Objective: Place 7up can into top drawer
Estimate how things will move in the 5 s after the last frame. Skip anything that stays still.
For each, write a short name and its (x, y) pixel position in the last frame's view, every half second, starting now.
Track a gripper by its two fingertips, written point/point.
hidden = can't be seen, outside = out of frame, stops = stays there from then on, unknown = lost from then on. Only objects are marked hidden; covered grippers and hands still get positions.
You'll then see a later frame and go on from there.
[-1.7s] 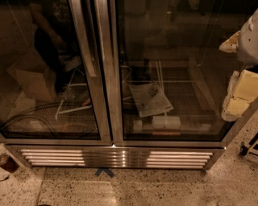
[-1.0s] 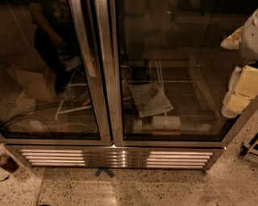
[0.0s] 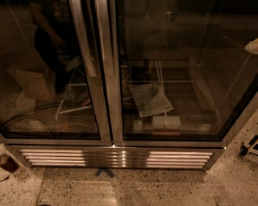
robot gripper with yellow fingers: (246, 48)/(256, 131) (244, 54)/(254, 146) (234, 48)/(240, 136) (221, 36)/(221, 113) (208, 24)/(202, 89) (196, 21)/(201, 77) (202, 24)/(214, 88) (215, 28)/(229, 105) (229, 35)/(239, 119) outside outside

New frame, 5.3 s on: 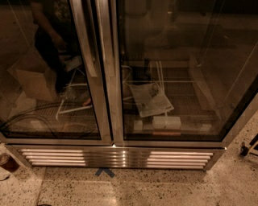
robot gripper with yellow fingers: outside outside (240, 1)/(252, 99) (237, 1)/(245, 100) (231, 1)/(228, 101) (206, 1)/(189, 96) (193, 1)/(168, 88) (184, 2)/(159, 82) (175, 3)/(149, 76) (166, 4)/(141, 70) (157, 6)/(136, 64)

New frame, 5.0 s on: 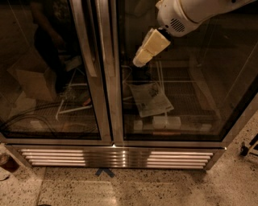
robot gripper with yellow fingers: (157, 6)/(136, 64) (156, 5)/(137, 63) (154, 4)/(141, 62) (149, 1)/(139, 60) (149, 1)/(140, 60) (147, 2)/(140, 61) (146, 4)/(141, 62) (141, 11)/(139, 57) (133, 29)/(133, 41) (136, 14)/(134, 58) (138, 10)/(136, 61)

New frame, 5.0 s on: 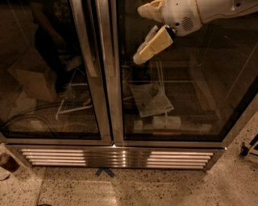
robot gripper with yellow fingers: (138, 10)/(136, 61) (137, 13)/(134, 59) (136, 13)/(132, 59) (135, 11)/(131, 60) (133, 8)/(129, 62) (130, 12)/(127, 59) (125, 23)/(122, 50) (113, 19)/(111, 51) (109, 19)/(106, 51) (107, 18)/(102, 52) (105, 18)/(98, 52)

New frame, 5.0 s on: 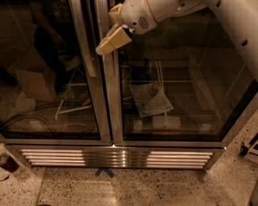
robot gripper with yellow fingers: (105, 18)/(98, 52) (105, 21)/(97, 46) (104, 24)/(99, 34) (104, 24)/(99, 34) stops

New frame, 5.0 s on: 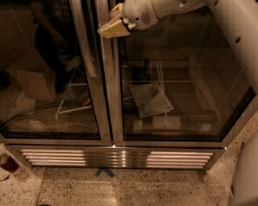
robot gripper with yellow fingers: (104, 23)/(99, 32) (104, 23)/(98, 31) (104, 23)/(99, 31) (104, 23)/(99, 31) (104, 23)/(99, 31) (105, 22)/(101, 38) (105, 20)/(107, 57) (105, 20)/(105, 59) (106, 20)/(100, 60) (106, 20)/(98, 61) (107, 20)/(97, 62)

